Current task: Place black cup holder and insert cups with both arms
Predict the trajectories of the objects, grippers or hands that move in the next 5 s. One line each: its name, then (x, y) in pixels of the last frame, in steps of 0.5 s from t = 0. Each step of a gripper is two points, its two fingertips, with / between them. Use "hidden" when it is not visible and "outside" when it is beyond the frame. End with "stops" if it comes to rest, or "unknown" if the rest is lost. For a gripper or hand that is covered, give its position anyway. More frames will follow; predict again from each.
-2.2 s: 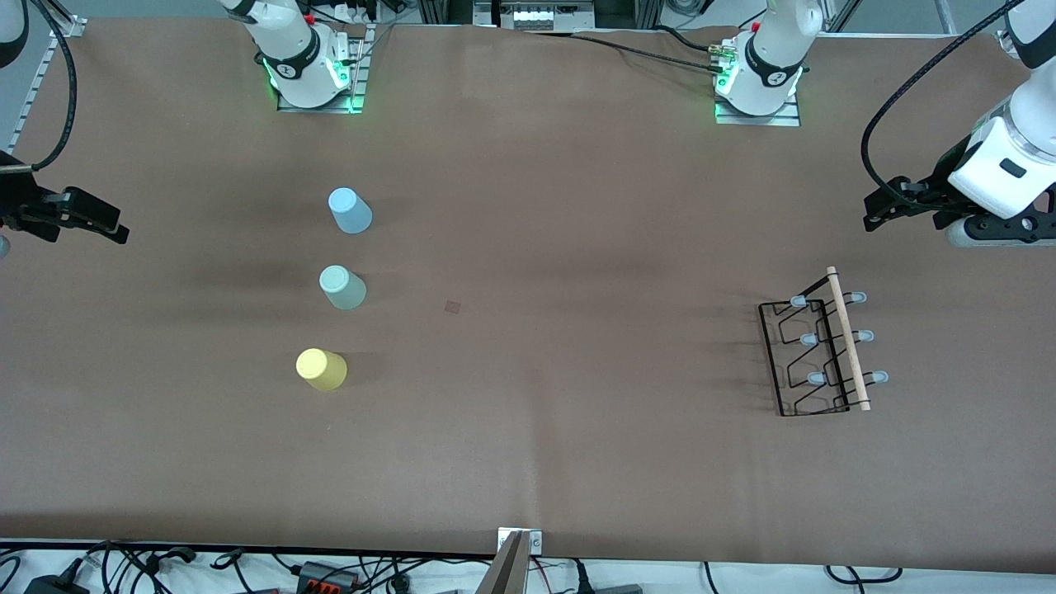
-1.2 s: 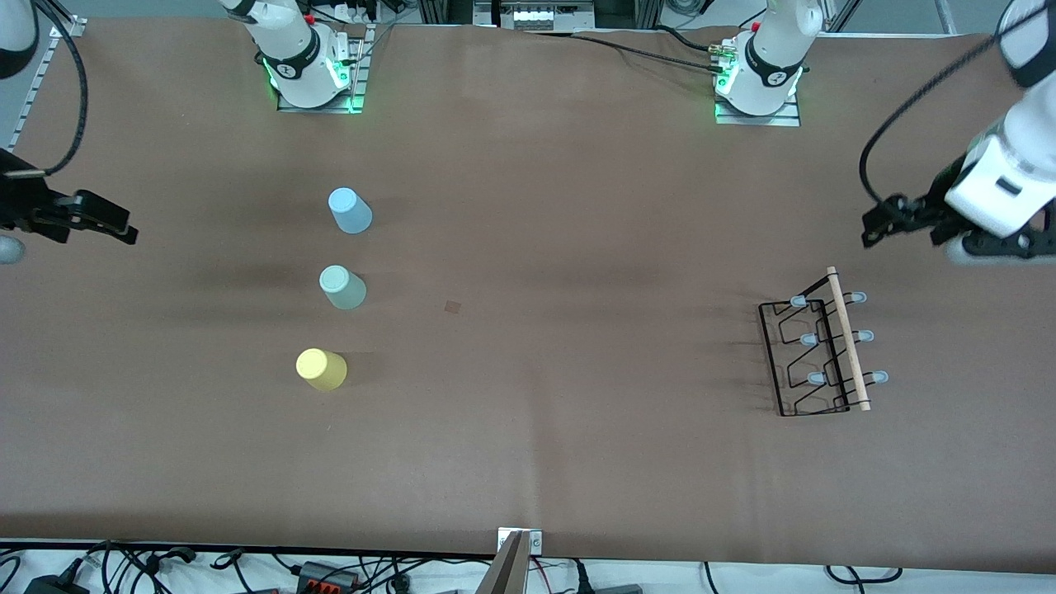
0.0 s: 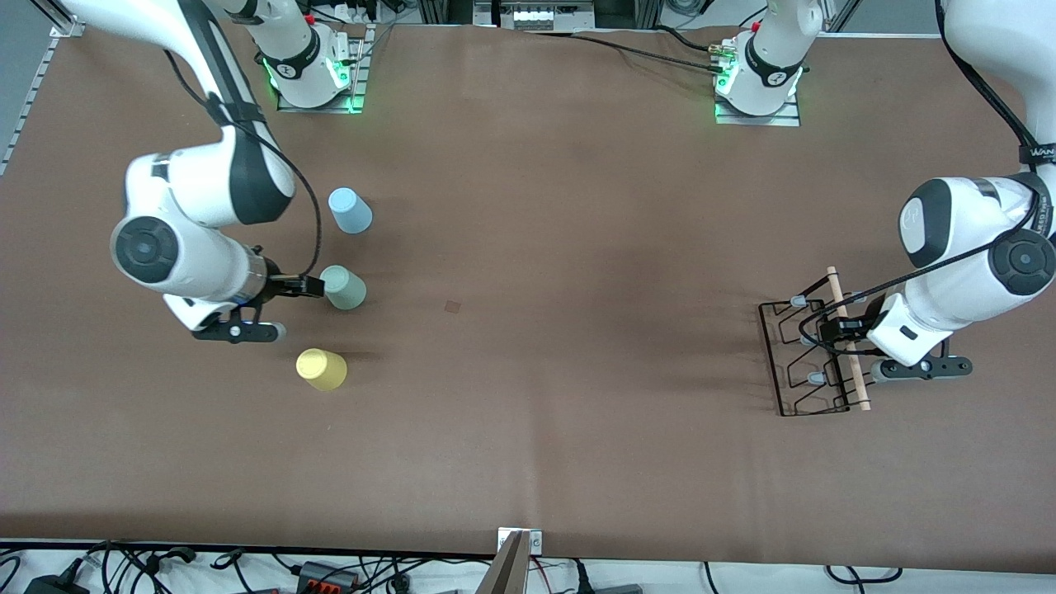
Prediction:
black wire cup holder with wooden handle: (820, 348) (789, 346) (758, 345) (724, 342) (629, 322) (542, 304) (531, 304) stops
pale green cup: (342, 287) (342, 287) (342, 287) (341, 287) (329, 293) (319, 299) (321, 297) (338, 297) (420, 276) (447, 271) (474, 266)
robot's left gripper: (827, 340)/(873, 338) (834, 337)/(859, 336) (831, 340)/(839, 339) (724, 321)/(734, 322) (592, 285)/(601, 285) (537, 280)/(545, 280) (518, 286)/(535, 286) (631, 314)/(688, 308) (838, 272)/(907, 269) (861, 240)/(930, 241) (879, 252)/(946, 254)
robot's right gripper: (264, 290)/(313, 293) (302, 287)/(346, 293) (311, 277)/(353, 284) (317, 277)/(352, 282) (316, 282)/(346, 286) (290, 284)/(323, 289) (293, 284)/(326, 289) (307, 286)/(340, 291) (409, 247)/(442, 255) (464, 225)/(495, 236) (474, 233)/(504, 243)

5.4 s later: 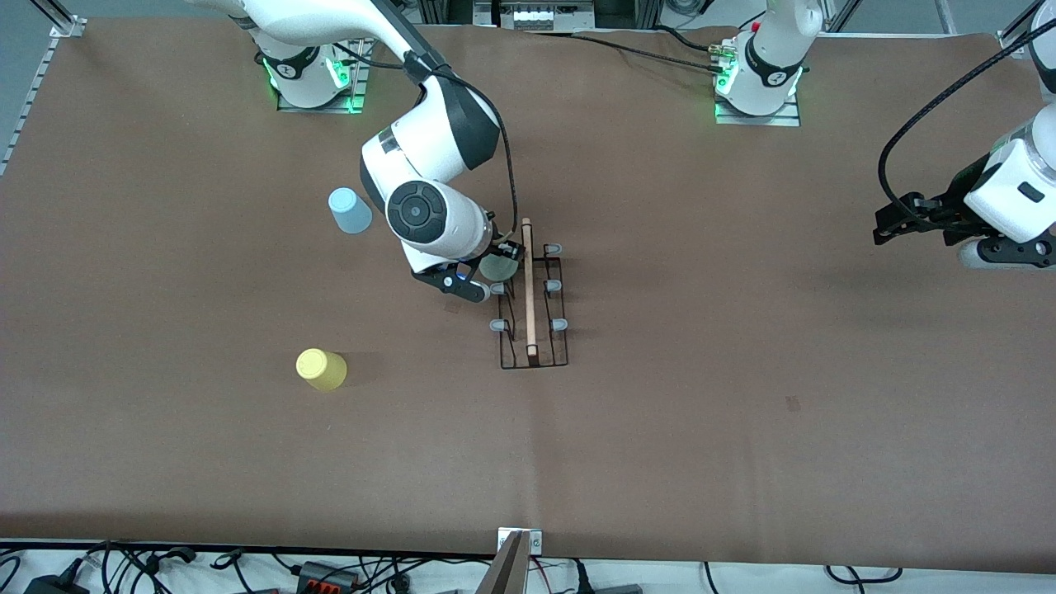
yellow cup: (322, 368) (322, 368) (322, 368) (322, 368) (322, 368) (322, 368) (322, 368) (322, 368) (335, 374) (424, 346) (477, 332)
robot's right gripper: (476, 238)/(509, 251) (427, 268)/(469, 293) (310, 340)/(353, 364) (267, 367)/(313, 375) (277, 375)/(323, 380) (273, 379)/(319, 385) (288, 367)/(331, 374) (295, 361)/(333, 368) (307, 366)/(339, 368) (422, 319)/(458, 322) (459, 313)/(494, 318)

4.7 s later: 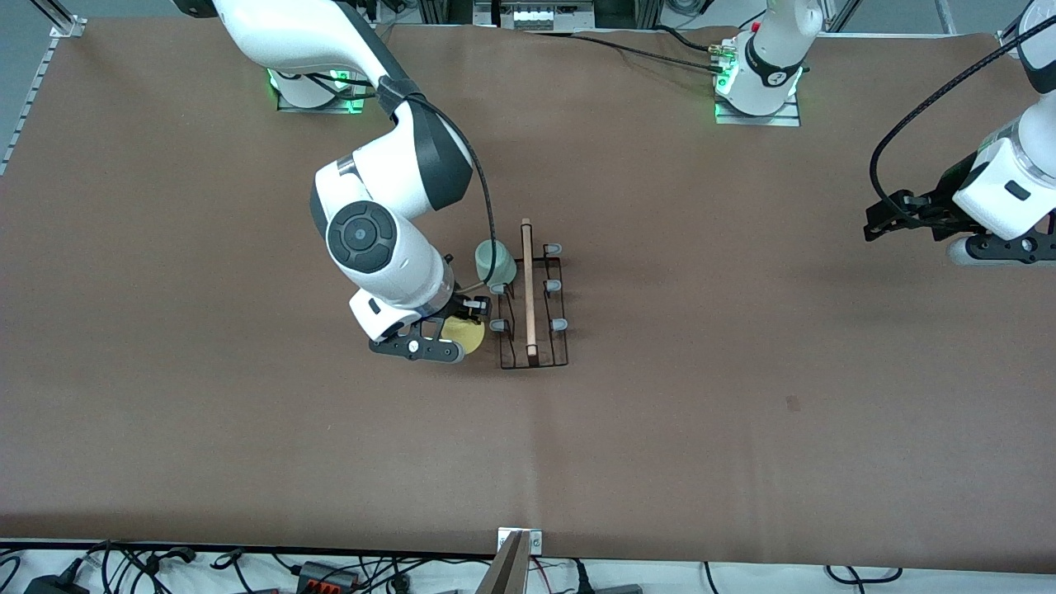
yellow cup: (462, 333) (487, 330) (501, 329) stops
robot's right gripper: (439, 315)/(474, 319) (470, 311)/(505, 316) (480, 310)/(514, 315) (472, 311)/(520, 318) (402, 320)/(454, 330) (257, 325)/(315, 334) (151, 316)/(210, 328) (50, 278)/(115, 283) (40, 255)/(105, 259) (71, 231)/(132, 235) (66, 221)/(128, 224)

